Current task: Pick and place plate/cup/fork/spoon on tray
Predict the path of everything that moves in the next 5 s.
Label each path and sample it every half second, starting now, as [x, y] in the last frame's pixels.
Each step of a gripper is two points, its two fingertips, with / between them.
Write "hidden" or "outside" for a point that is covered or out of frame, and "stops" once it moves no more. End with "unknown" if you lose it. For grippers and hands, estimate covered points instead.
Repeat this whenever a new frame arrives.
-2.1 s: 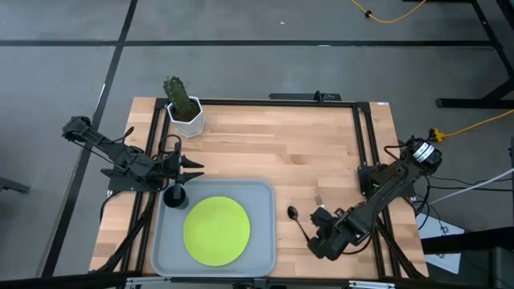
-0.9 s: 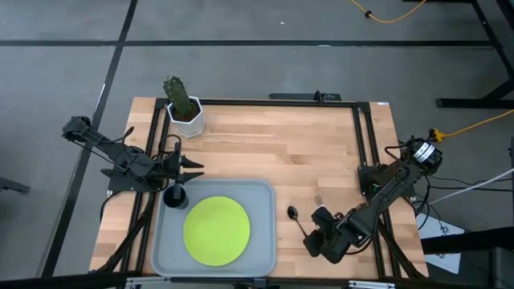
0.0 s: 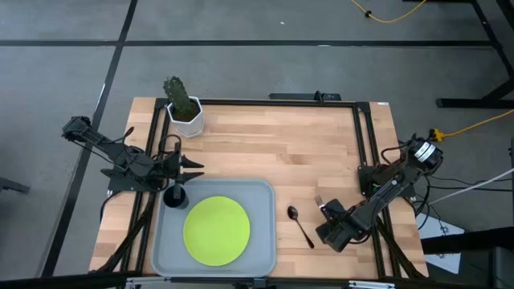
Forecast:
fork with orange handle: [328, 219] [328, 218] hidden [288, 202] [264, 216] [260, 220] [261, 224] [262, 228] stops
robot's right gripper: [330, 228]/[337, 224] [332, 226]/[334, 224] [324, 217]/[326, 216] [282, 207]/[283, 207] [260, 223]/[261, 222] [259, 226]/[261, 226] [262, 235]/[264, 235] [260, 235]/[266, 235] [256, 238]/[262, 238] [251, 226]/[257, 226] [251, 224]/[257, 224]

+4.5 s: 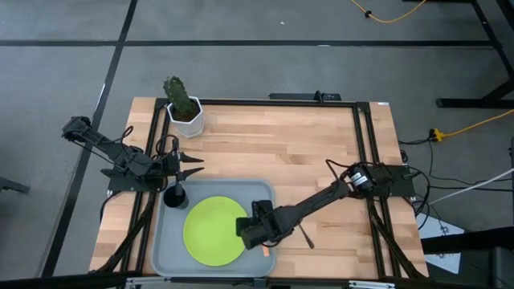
robot's right gripper: [251, 226]/[257, 226] [251, 224]/[257, 224] [252, 223]/[258, 223] [252, 222]/[258, 222] [253, 220]/[258, 220] [252, 218]/[258, 217] [253, 220]/[258, 220] [256, 220]/[261, 219] [254, 215]/[260, 214] [301, 230]/[306, 229] [296, 217]/[301, 214]

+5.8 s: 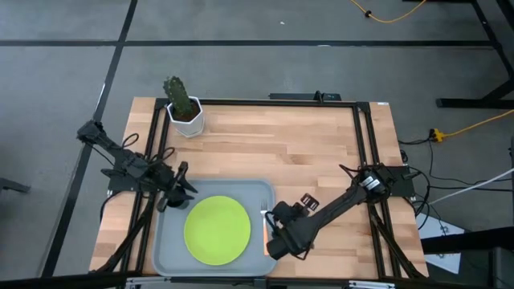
black spoon: hidden hidden hidden [300, 226] [300, 226] hidden hidden [300, 226] [300, 226] [300, 226] [256, 225]
robot's left gripper: [198, 194]/[195, 199] [204, 175]/[203, 181] [206, 169]/[205, 174] stops
robot's right gripper: [291, 214]/[295, 210] [286, 215]/[290, 210] [285, 215]/[289, 211] [274, 223]/[279, 218] [272, 227]/[277, 223] [294, 228]/[300, 226] [299, 230]/[304, 226] [298, 228]/[303, 224] [298, 227]/[301, 224] [298, 225]/[298, 225] [263, 219]/[263, 219]

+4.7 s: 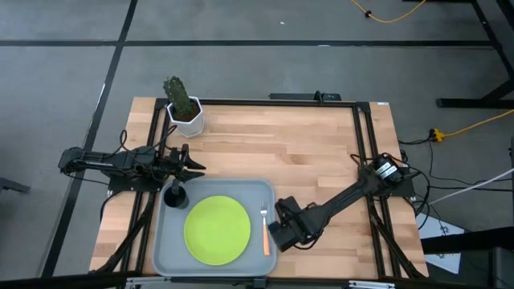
robot's right gripper: [289, 220]/[289, 220] [255, 223]/[255, 223] [257, 228]/[257, 228] [257, 227]/[258, 227] [255, 228]/[256, 228] [255, 227]/[256, 227] [256, 227]/[256, 227] [256, 226]/[257, 226] [255, 224]/[257, 224] [255, 218]/[258, 217] [248, 219]/[249, 216]

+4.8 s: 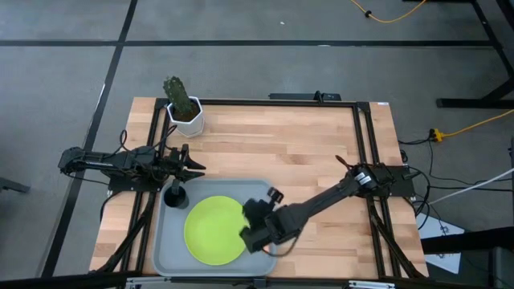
robot's right gripper: [251, 208]/[253, 206] [252, 230]/[251, 227] [259, 241]/[259, 238] [264, 230]/[264, 227] [259, 227]/[259, 225] [254, 232]/[254, 229] [253, 226]/[253, 223] [253, 214]/[253, 211] [239, 205]/[239, 202] [246, 202]/[246, 199] [246, 206]/[246, 204]

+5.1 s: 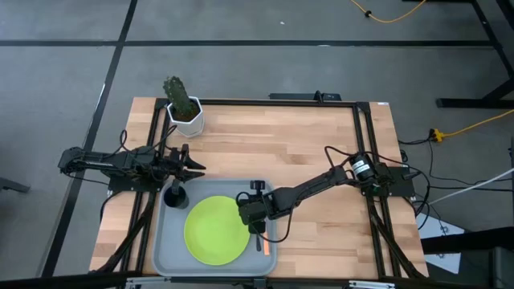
robot's right gripper: [247, 207]/[247, 204] [249, 208]/[249, 205] [249, 208]/[249, 205] [249, 208]/[249, 205] [245, 209]/[245, 206] [271, 212]/[271, 209] [300, 194]/[300, 192] [309, 184]/[310, 182] [311, 180]/[311, 177] [316, 180]/[316, 178] [320, 177]/[319, 174]

